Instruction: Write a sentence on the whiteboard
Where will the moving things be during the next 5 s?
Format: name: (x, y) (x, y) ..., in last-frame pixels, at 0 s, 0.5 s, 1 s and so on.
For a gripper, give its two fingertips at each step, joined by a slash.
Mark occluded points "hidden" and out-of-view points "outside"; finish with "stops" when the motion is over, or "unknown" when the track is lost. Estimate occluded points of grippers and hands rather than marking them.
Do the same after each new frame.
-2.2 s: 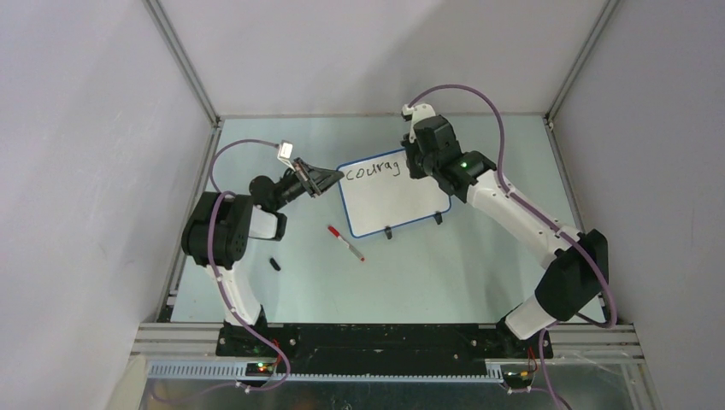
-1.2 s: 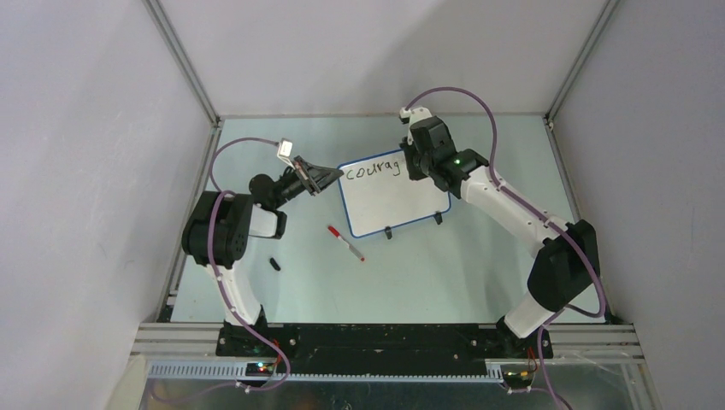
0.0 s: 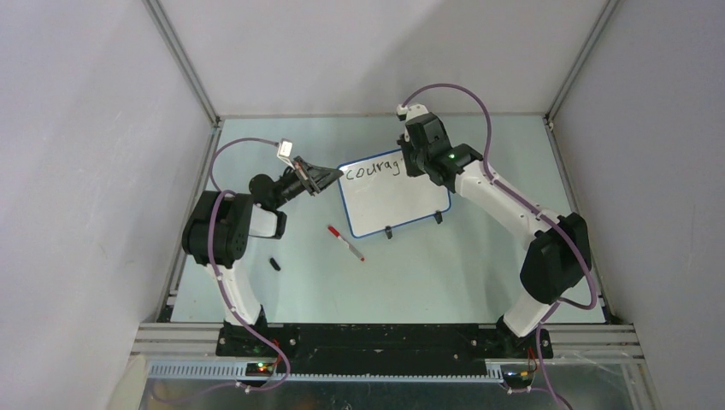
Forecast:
robot's right gripper: (411, 163)/(412, 162) (413, 161)/(414, 161) (412, 160)/(413, 160) (408, 162)/(409, 161) (407, 162)/(409, 162) (409, 166)/(410, 166) (413, 165)/(415, 164) (438, 149)/(440, 149) (485, 150)/(487, 151) (470, 164)/(471, 165) (458, 169)/(459, 170)

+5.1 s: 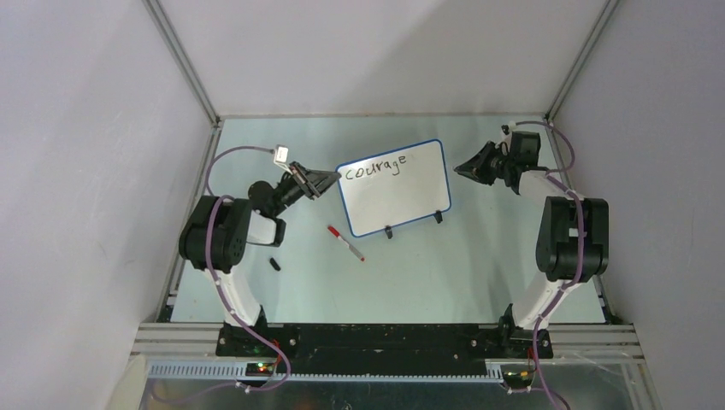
black-ink marker: (457, 170) (457, 178) (458, 177) (459, 173) (457, 179) (457, 176) (457, 173) (446, 174) (439, 179) (445, 185) (448, 185)
robot's left gripper: (338, 173)/(340, 173) (339, 170)/(340, 170) (340, 170)/(340, 170) (343, 166)/(343, 166) (345, 165)/(345, 165) (349, 170)/(349, 170) (349, 172)/(351, 173) (343, 173)/(350, 178) (334, 174)/(344, 183) (303, 169)/(323, 178) (274, 187)/(298, 181)
robot's right gripper: (457, 169)/(458, 170) (456, 182)/(457, 183) (468, 179)/(469, 180) (460, 174)/(461, 175) (457, 178)/(457, 179) (465, 182)/(465, 183) (483, 170)/(484, 171) (447, 173)/(449, 173) (440, 179)/(442, 179) (448, 185)/(449, 185) (451, 186)/(453, 186)

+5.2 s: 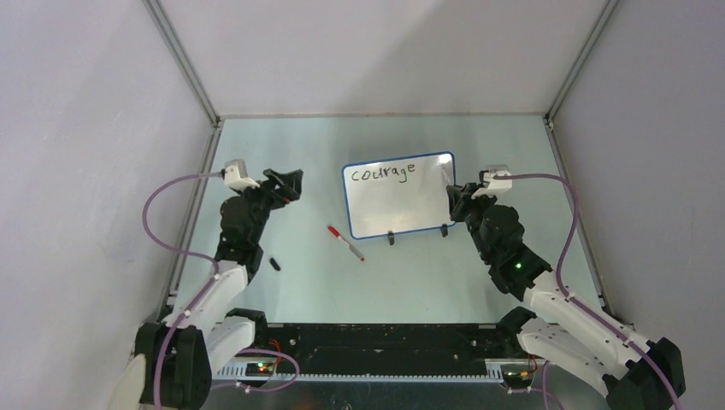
black-ink marker: (449, 185) (441, 186) (440, 187) (438, 188) (437, 189) (436, 189) (435, 189) (435, 189) (434, 190) (432, 190) (421, 191)
robot's left gripper: (275, 178)/(299, 171) (290, 172)/(311, 166) (307, 167)/(323, 168) (307, 179)/(322, 181) (312, 172)/(325, 176) (314, 174)/(327, 177) (314, 173)/(327, 176) (318, 175)/(330, 178) (319, 173)/(331, 176) (324, 173)/(335, 177) (337, 166)/(344, 170)
robot's right gripper: (451, 185)/(452, 185) (443, 188)/(444, 188) (441, 189)/(443, 189) (441, 191)/(442, 191) (440, 192)/(441, 192) (438, 192)/(440, 192) (438, 193)/(439, 192) (437, 193)/(438, 193) (435, 193)/(437, 193) (434, 194)/(435, 194) (424, 192)/(426, 192)

